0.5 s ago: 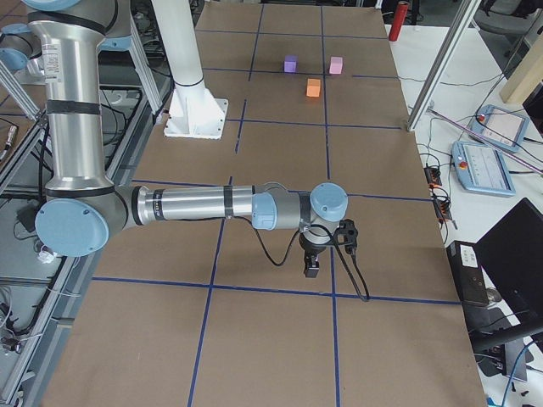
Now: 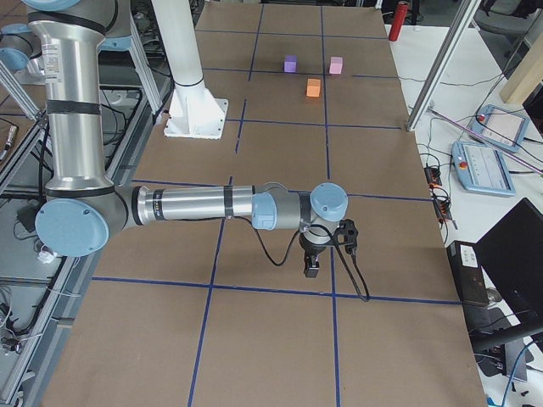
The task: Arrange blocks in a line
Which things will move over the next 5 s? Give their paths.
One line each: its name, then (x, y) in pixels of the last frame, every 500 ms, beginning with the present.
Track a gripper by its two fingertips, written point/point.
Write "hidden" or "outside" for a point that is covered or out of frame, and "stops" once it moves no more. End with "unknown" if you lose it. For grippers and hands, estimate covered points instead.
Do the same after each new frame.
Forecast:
orange block: (313, 87) (313, 87) (313, 87) (313, 87) (313, 87) (313, 87) (316, 83) (319, 74) (317, 70) (314, 66) (313, 64)
right gripper: outside outside outside (322, 62)/(322, 57) (316, 78)/(317, 72) (312, 92)/(312, 86) (315, 88)/(315, 82) (318, 79)/(318, 73) (316, 74)/(316, 68) (314, 69)/(314, 63) (321, 51)/(321, 45)

